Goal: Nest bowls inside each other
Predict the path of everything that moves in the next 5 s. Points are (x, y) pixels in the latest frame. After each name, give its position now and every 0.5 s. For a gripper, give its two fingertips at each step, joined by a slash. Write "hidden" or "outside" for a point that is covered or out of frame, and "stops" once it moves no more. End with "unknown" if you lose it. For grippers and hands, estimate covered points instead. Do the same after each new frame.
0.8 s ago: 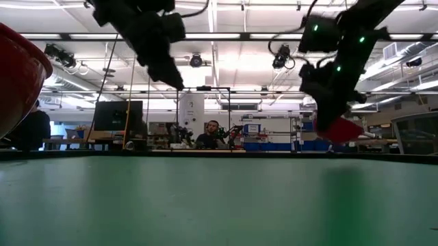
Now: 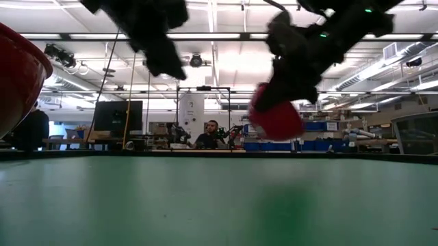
small red bowl: (275, 113) (163, 72) (70, 39) (11, 19) (15, 26) (18, 33) hidden hidden hidden hidden hidden
left gripper: (183, 80)/(186, 77) (90, 72)/(93, 70) outside outside outside outside outside (143, 18)/(145, 14) (154, 28)/(154, 20) (144, 28)/(144, 21) (126, 33)/(126, 28)
right gripper: (257, 111)/(260, 106) (140, 65)/(143, 58) (58, 35)/(60, 28) (7, 17)/(8, 10) (12, 26)/(14, 15) (37, 30)/(40, 15) (100, 22)/(101, 11) (162, 13)/(162, 7) (238, 11)/(238, 6) (290, 10)/(290, 4) (306, 22)/(307, 17)

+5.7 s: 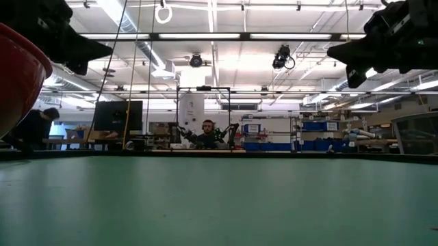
left gripper: (112, 53)/(112, 49) (112, 61)/(113, 57) (113, 64)/(114, 60) (111, 60)/(112, 56) (109, 55)/(110, 50) stops
right gripper: (327, 54)/(328, 50) (331, 58)/(332, 54) (332, 65)/(333, 60) (336, 72)/(337, 67) stops

